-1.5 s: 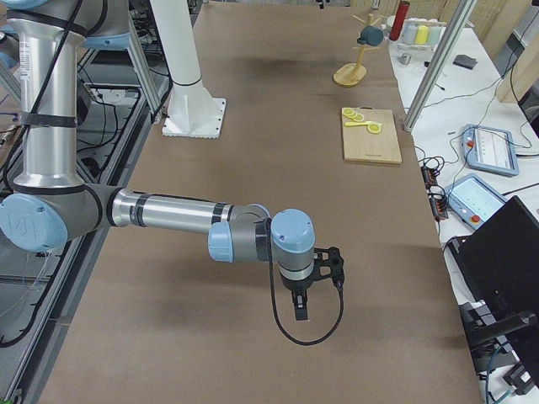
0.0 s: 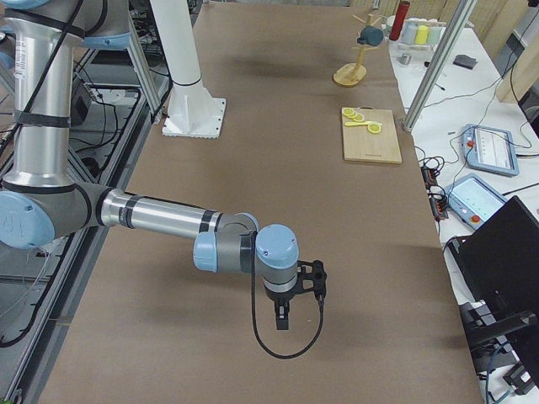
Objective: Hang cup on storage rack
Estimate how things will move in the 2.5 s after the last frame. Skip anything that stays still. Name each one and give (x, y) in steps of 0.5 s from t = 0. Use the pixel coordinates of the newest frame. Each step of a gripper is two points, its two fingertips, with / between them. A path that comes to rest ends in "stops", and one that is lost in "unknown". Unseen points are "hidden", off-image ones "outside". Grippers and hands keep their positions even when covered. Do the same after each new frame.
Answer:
robot's right gripper: (283, 290)/(284, 322) (285, 277)/(287, 308) (287, 261)/(289, 290) (284, 261)/(285, 290) (282, 263)/(282, 292) (279, 264)/(279, 293)

